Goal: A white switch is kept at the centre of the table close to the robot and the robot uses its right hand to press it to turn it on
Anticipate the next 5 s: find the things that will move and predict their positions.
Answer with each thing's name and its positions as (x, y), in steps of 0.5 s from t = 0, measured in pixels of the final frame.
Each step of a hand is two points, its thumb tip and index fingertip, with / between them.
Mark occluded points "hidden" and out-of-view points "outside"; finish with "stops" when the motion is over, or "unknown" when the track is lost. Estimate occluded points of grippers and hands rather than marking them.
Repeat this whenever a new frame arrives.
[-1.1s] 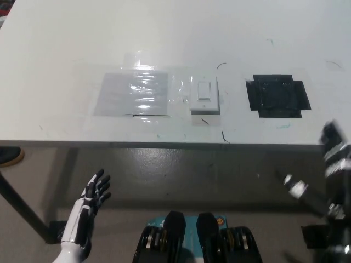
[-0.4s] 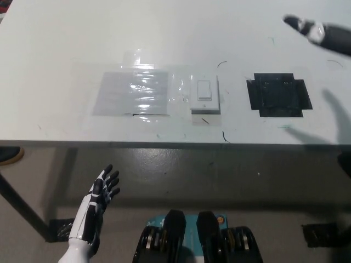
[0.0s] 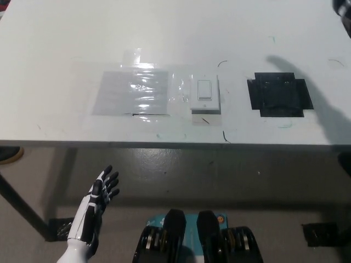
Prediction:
left hand: (98, 181)/(110, 167) (97, 182)/(109, 168) (98, 181)/(110, 168) (98, 181)/(111, 168) (99, 182)/(111, 168) (99, 182)/(111, 169) (99, 182)/(111, 169) (99, 182)/(111, 169) (98, 188)/(110, 175) stops
right hand: (334, 5)/(302, 0) (214, 42)/(195, 0) (209, 75)/(185, 22) (209, 94)/(185, 49) (212, 109)/(188, 67) (214, 118)/(189, 79) (216, 126)/(189, 87) (216, 132)/(190, 94) (212, 135)/(186, 96) (208, 100)/(186, 55) (245, 55)/(241, 0)

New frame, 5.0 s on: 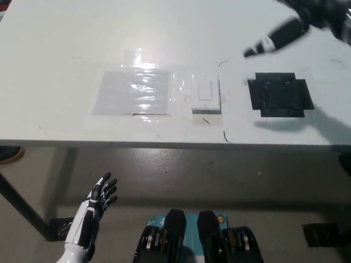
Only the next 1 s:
left hand: (98, 186)/(109, 173) (99, 179)/(111, 167) (99, 174)/(111, 162)
right hand: (245, 55)/(241, 0) (293, 176)/(296, 106) (268, 232)/(290, 179)

